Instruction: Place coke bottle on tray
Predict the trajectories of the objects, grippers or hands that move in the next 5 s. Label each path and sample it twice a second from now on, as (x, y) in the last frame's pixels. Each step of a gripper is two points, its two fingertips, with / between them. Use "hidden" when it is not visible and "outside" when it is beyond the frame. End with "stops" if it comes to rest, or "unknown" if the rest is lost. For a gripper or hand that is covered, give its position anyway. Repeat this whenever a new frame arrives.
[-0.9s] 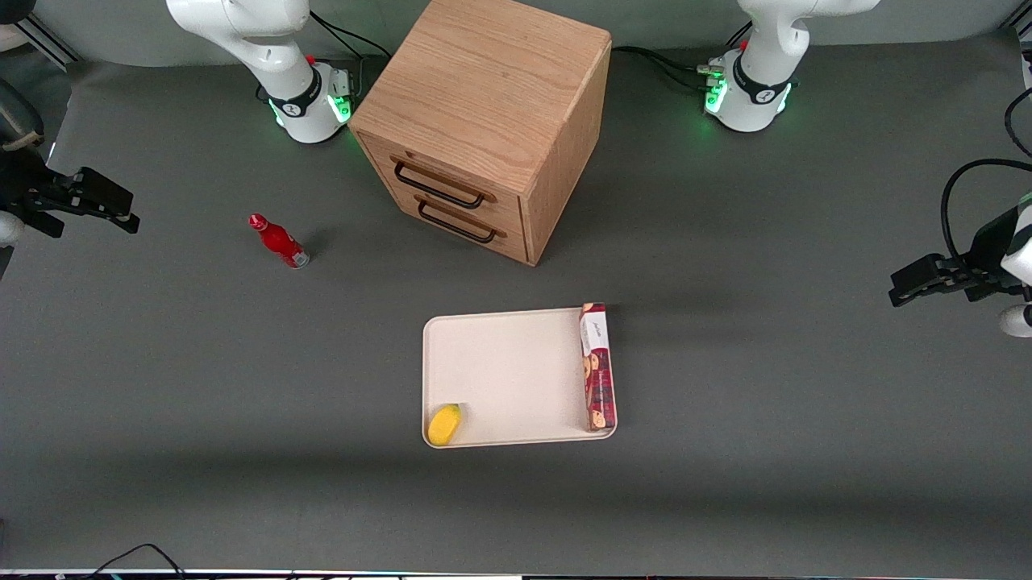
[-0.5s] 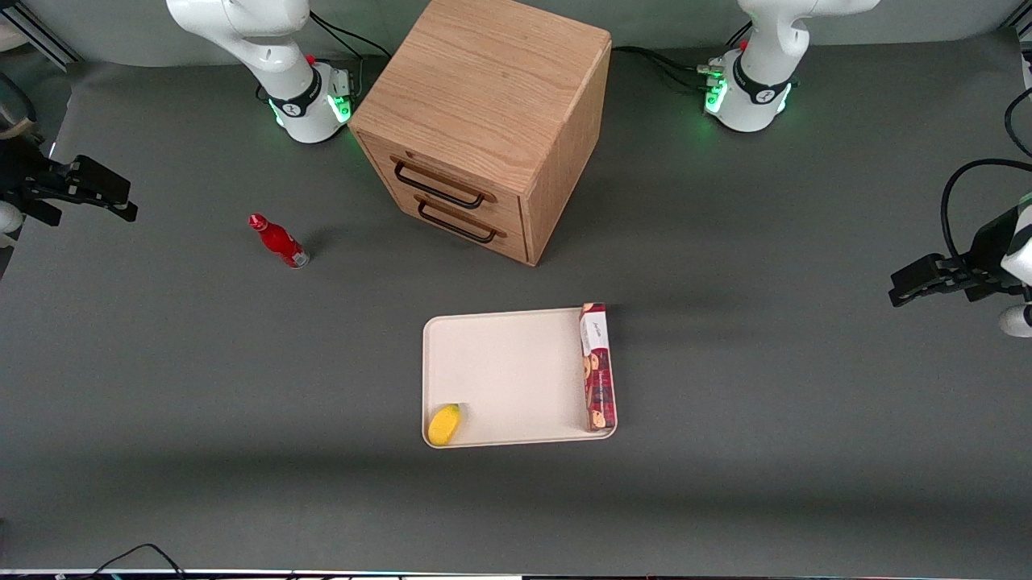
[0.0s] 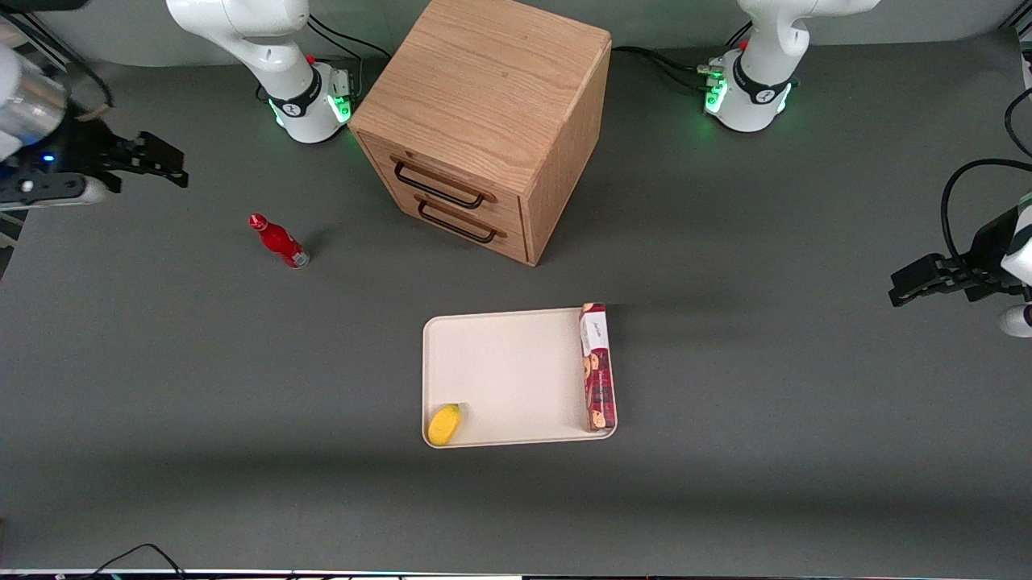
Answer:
red coke bottle: (281, 242) (281, 242) (281, 242) (273, 239) (237, 226) (208, 217) (334, 275) (435, 332) (438, 338) stops
gripper: (128, 189)/(188, 184) (220, 219)/(265, 216) (246, 227)/(278, 226) (258, 228)/(272, 228) (205, 208)/(222, 207) (134, 192)/(156, 190) (299, 253)/(319, 255) (416, 314)/(431, 319) (421, 329)/(436, 335) (402, 322)/(442, 338) (240, 226)/(305, 238)

